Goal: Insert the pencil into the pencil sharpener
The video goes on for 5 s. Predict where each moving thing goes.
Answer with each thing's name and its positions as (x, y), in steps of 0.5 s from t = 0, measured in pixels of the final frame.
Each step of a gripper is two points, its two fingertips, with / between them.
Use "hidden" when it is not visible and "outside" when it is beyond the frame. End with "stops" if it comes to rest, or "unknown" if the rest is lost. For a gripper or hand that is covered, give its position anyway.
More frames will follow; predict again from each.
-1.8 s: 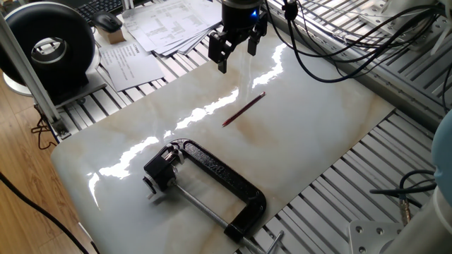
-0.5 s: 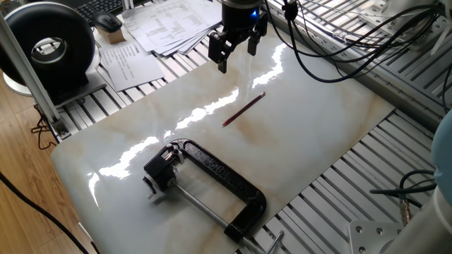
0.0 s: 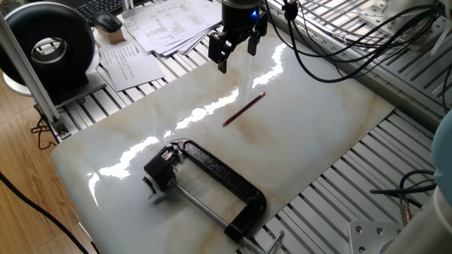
gripper: (223, 70)/(250, 55) (223, 70)/(250, 55) (235, 71)/(235, 71) (234, 75)/(234, 75) (233, 76)/(233, 76) (234, 76)/(235, 76) (230, 73)/(234, 69) (226, 75)/(227, 63) (228, 75)/(222, 60) (231, 75)/(222, 62) (233, 74)/(225, 65)

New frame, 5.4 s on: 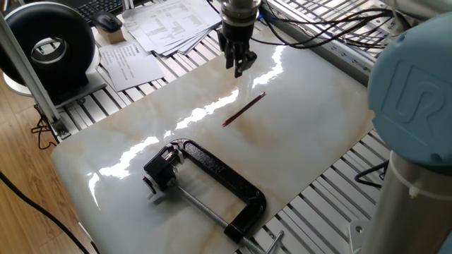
gripper: (237, 77)/(229, 68) (242, 90)/(232, 80) (249, 99)/(239, 89) (253, 104)/(242, 95) (252, 104)/(242, 96) (253, 106)/(243, 99) (252, 108)/(243, 101) (250, 109)/(242, 104) (246, 108)/(245, 108) (249, 103)/(249, 103) (244, 102)/(244, 102)

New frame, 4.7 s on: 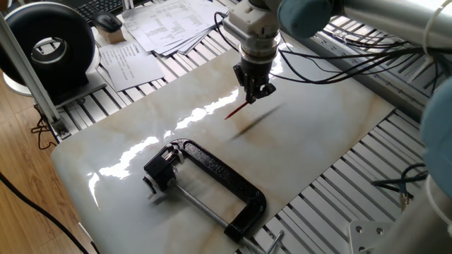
red pencil: (247, 102) (231, 107) (226, 111) (221, 116) (213, 124) (208, 129) (205, 132) (201, 135) (198, 139) stops
gripper: (250, 101)/(250, 100) (238, 104)/(238, 104) (234, 107)/(233, 107) (224, 115)/(224, 115) (218, 122)/(218, 122) (213, 127)/(213, 127) (209, 131)/(208, 131) (206, 133)/(206, 133) (202, 138)/(202, 137) stops

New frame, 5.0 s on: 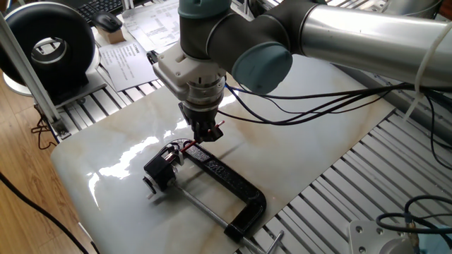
red pencil: (197, 140) (196, 140) (193, 143) (193, 144) (194, 142) (194, 141) (193, 143) (192, 143) (189, 144) stops
gripper: (201, 140)/(200, 140) (200, 140)/(200, 140) (197, 144)/(196, 143) (195, 146)/(195, 146) (197, 143)/(196, 143) (197, 141)/(197, 141) (196, 142)/(196, 142) (195, 143)/(195, 142) (199, 152)/(183, 134) (204, 149)/(184, 129) (205, 138)/(205, 138)

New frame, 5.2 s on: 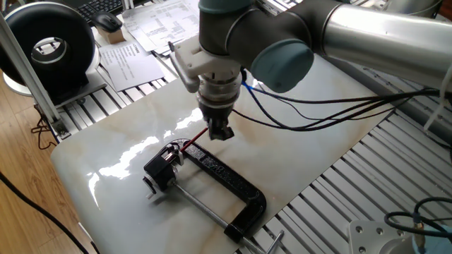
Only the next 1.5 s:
gripper: (214, 137)/(214, 136) (233, 131)/(233, 130) (238, 130)/(238, 130) (242, 126)/(242, 126)

